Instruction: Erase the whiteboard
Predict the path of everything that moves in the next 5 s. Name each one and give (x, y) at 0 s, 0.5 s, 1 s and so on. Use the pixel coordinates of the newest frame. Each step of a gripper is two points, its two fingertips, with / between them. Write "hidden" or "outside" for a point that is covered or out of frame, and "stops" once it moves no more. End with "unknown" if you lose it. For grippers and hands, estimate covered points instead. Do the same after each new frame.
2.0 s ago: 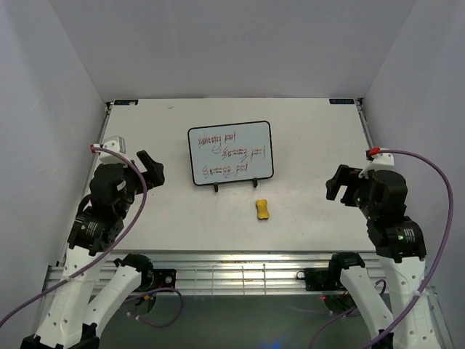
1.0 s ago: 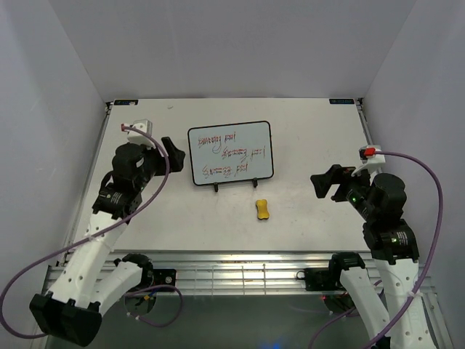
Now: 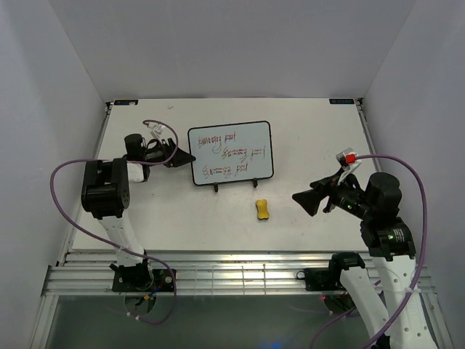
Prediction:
black-framed whiteboard: (231, 153) (231, 153) (231, 153) (232, 153) (232, 145) (226, 117) (211, 91) (205, 107) (203, 115) (207, 130) (234, 187)
yellow eraser: (262, 209) (262, 209) (262, 209) (262, 209) (262, 209) (262, 209) (262, 209) (262, 209) (264, 208) (268, 202) (276, 187)
robot's left gripper: (188, 157)/(195, 158) (193, 153)/(195, 154) (198, 152)/(199, 153) (199, 153)/(199, 153) (200, 143)/(200, 143) (194, 118)/(194, 118) (169, 99)/(170, 99) (172, 118)/(172, 118) (172, 123)/(172, 123) (176, 132)/(176, 132) (203, 184)/(203, 184)
robot's right gripper: (293, 194)/(310, 183) (289, 196)/(304, 187) (288, 196)/(304, 187) (288, 196)/(304, 187) (289, 195)/(306, 186) (280, 195)/(300, 192) (256, 210)/(276, 206) (255, 206)/(271, 203) (257, 207)/(267, 205) (266, 198)/(275, 197) (273, 183)/(282, 180)

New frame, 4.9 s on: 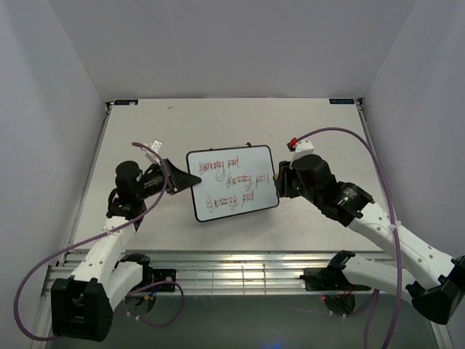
black-framed whiteboard: (233, 183) (238, 214) (239, 218) (240, 220) (240, 223) (240, 225) (240, 227) (240, 227) (239, 226) stops
yellow eraser: (280, 185) (244, 200) (221, 204) (209, 207) (236, 203) (212, 212) (219, 215) (254, 210) (233, 221) (251, 221) (264, 222)
robot's left gripper: (200, 178)/(200, 178) (205, 207)/(205, 207) (206, 212)/(206, 212) (206, 213)/(206, 213) (206, 216)/(206, 216) (206, 217)/(206, 217) (206, 220)/(206, 220) (206, 218)/(206, 218) (206, 218)/(206, 218) (205, 215)/(205, 215) (204, 214)/(204, 214)
robot's right gripper: (276, 182)/(285, 180) (238, 196)/(246, 192) (213, 202)/(220, 197) (204, 204)/(211, 199) (230, 201)/(237, 197) (203, 211)/(210, 206) (212, 214)/(219, 209) (253, 205)/(261, 204) (222, 223)/(229, 218) (244, 217)/(251, 215) (274, 215)/(281, 215)

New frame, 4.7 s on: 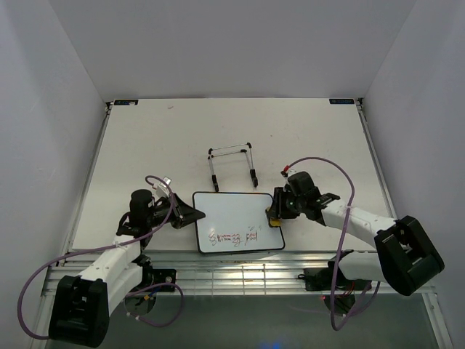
yellow eraser: (274, 217) (255, 226) (254, 229) (270, 227) (240, 238) (247, 233) (250, 231) (223, 235) (216, 234) (222, 234) (222, 238)
robot's right gripper: (268, 214)/(276, 214) (262, 224)/(269, 222) (242, 224)/(249, 222) (271, 221)/(278, 221) (224, 241)/(230, 237) (252, 225)/(260, 223) (245, 228)/(253, 225) (201, 235)/(209, 231) (221, 225)/(229, 222) (211, 239)/(219, 234) (210, 235)/(218, 231)

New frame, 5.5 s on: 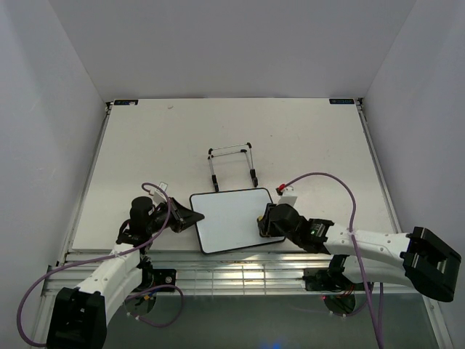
black-framed whiteboard: (237, 221) (237, 221) (237, 221) (237, 221) (237, 220) (238, 220) (238, 219) (238, 208) (241, 178) (243, 144) (238, 144)
yellow eraser: (264, 226) (242, 236) (244, 236) (249, 229) (222, 221) (251, 211) (301, 192) (324, 183) stops
robot's left gripper: (203, 216)/(203, 216) (203, 215)/(203, 215) (203, 216)/(203, 216) (203, 216)/(203, 216) (203, 217)/(203, 217) (204, 216)/(204, 216) (204, 210)/(204, 210) (204, 206)/(204, 206) (205, 176)/(205, 176) (211, 136)/(211, 136) (207, 142)/(207, 142)
robot's right gripper: (260, 224)/(267, 223) (235, 234)/(243, 232) (235, 231)/(243, 230) (257, 226)/(265, 226) (208, 220)/(216, 217) (251, 201)/(259, 200) (299, 189)/(307, 191) (322, 181)/(333, 184) (324, 168)/(343, 175) (315, 172)/(336, 177) (309, 174)/(330, 177)

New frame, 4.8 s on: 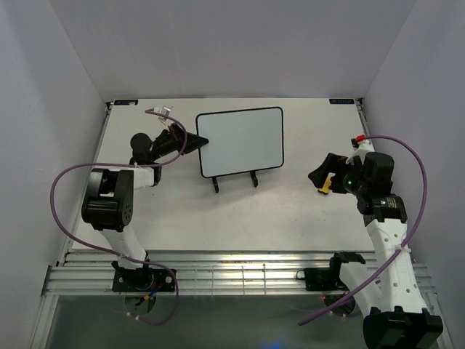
black-framed whiteboard: (240, 142) (233, 146) (233, 150) (226, 152) stops
robot's left gripper: (208, 139)/(208, 139) (202, 142)/(202, 142) (201, 144)/(201, 144) (193, 148)/(193, 148) (195, 155)/(195, 155) (196, 157)/(198, 159) (197, 155)/(202, 162) (185, 145)/(196, 152) (158, 137)/(176, 135) (126, 145)/(151, 139) (116, 176)/(146, 174)
robot's right gripper: (310, 174)/(331, 177) (308, 175)/(329, 178) (308, 176)/(329, 179) (307, 177)/(327, 179) (307, 177)/(327, 179) (306, 178)/(326, 180) (306, 178)/(326, 180) (306, 179)/(326, 180) (308, 179)/(330, 180) (323, 167)/(349, 168) (329, 185)/(358, 184)

